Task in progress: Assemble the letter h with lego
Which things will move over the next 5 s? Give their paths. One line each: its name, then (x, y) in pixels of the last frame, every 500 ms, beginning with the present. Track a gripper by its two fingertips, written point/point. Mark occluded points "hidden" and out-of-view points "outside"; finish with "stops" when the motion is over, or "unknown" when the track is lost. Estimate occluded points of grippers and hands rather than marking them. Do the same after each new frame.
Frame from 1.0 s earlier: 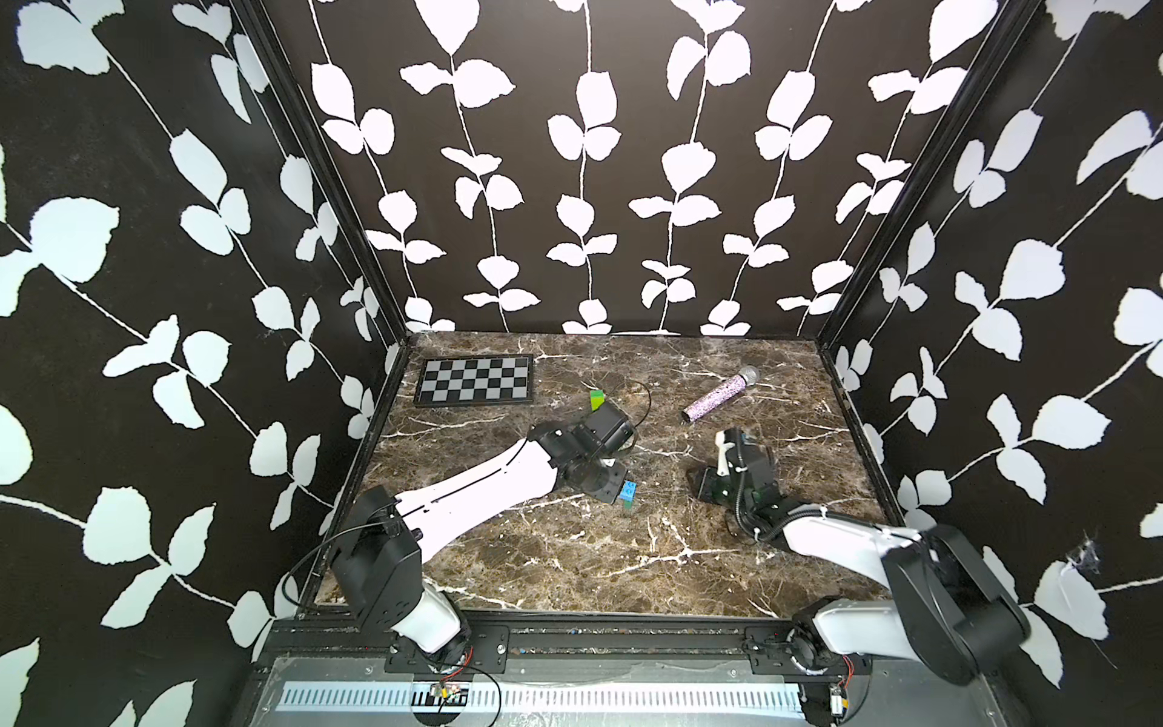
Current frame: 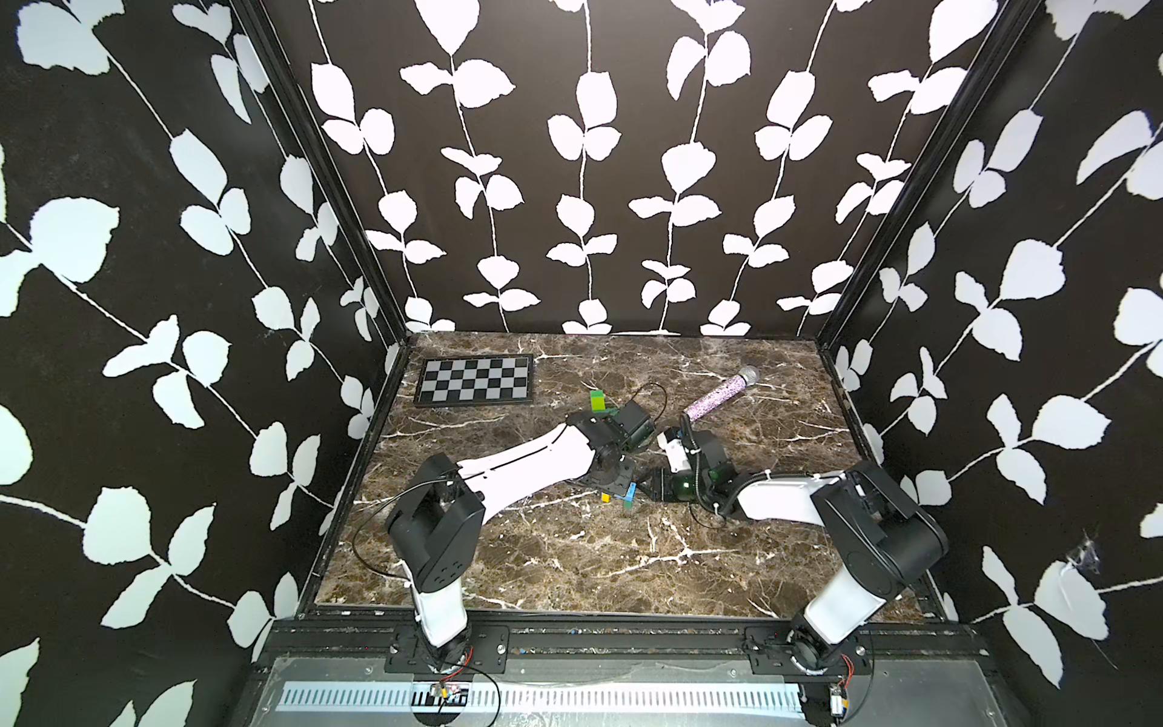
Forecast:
robot's left gripper: (605, 480)/(610, 482) (604, 480)/(609, 482) (607, 476)/(612, 478) (607, 476)/(612, 478) (610, 476)/(615, 477) (597, 473)/(620, 479) (582, 453)/(626, 465) (534, 473)/(576, 481) stops
robot's right gripper: (636, 486)/(649, 487) (636, 486)/(649, 487) (636, 486)/(649, 487) (638, 486)/(651, 487) (647, 479)/(663, 480) (658, 477)/(677, 479) (672, 474)/(703, 478) (656, 478)/(685, 467) (635, 491)/(652, 469) (625, 497)/(638, 474) (625, 494)/(632, 481)

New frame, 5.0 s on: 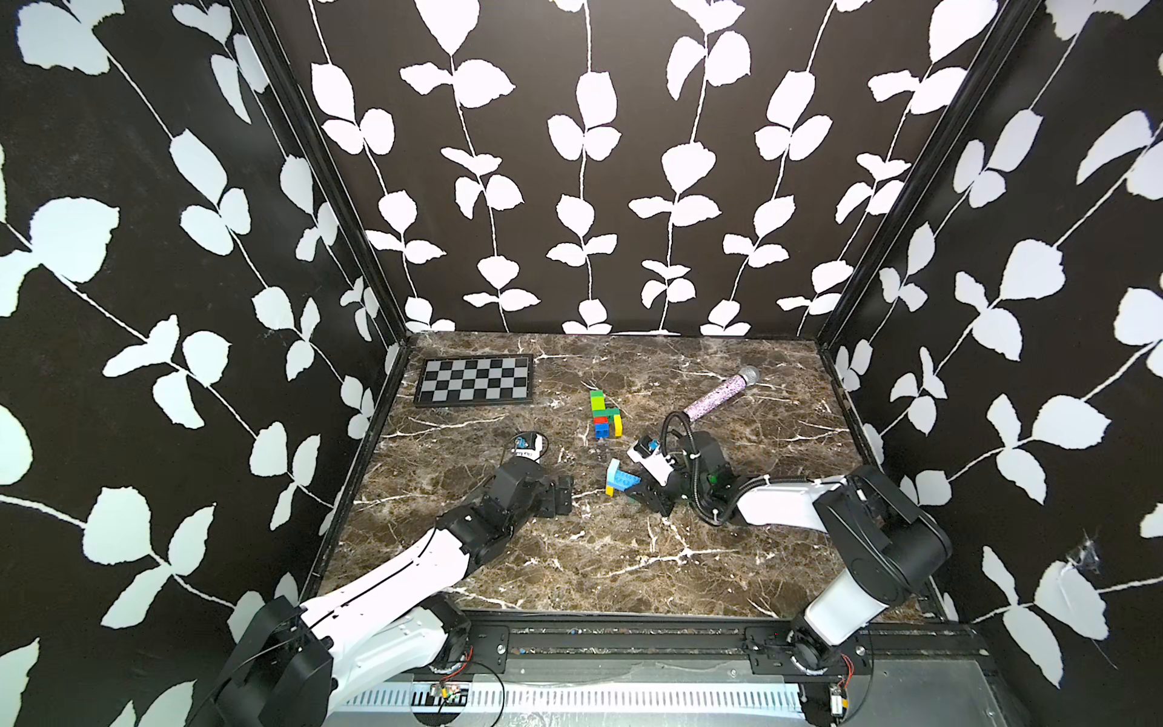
blue, yellow and green lego h: (622, 480) (611, 460) (596, 483) stops
robot's left gripper: (528, 477)/(571, 480) (526, 474)/(569, 476) (524, 476)/(568, 478) (524, 477)/(568, 478) (523, 477)/(567, 478) (487, 469)/(534, 464) (454, 458)/(504, 446) (398, 410)/(444, 387) (418, 454)/(461, 443) (443, 439)/(486, 437) (445, 423)/(488, 424)
robot's right gripper: (625, 494)/(632, 482) (616, 471)/(622, 464) (602, 486)/(607, 486) (603, 490)/(608, 493) (611, 483)/(625, 487) (696, 442)/(735, 440) (789, 454)/(834, 478) (783, 430)/(828, 448) (758, 440)/(803, 446) (747, 439)/(792, 440) (752, 433)/(797, 435)

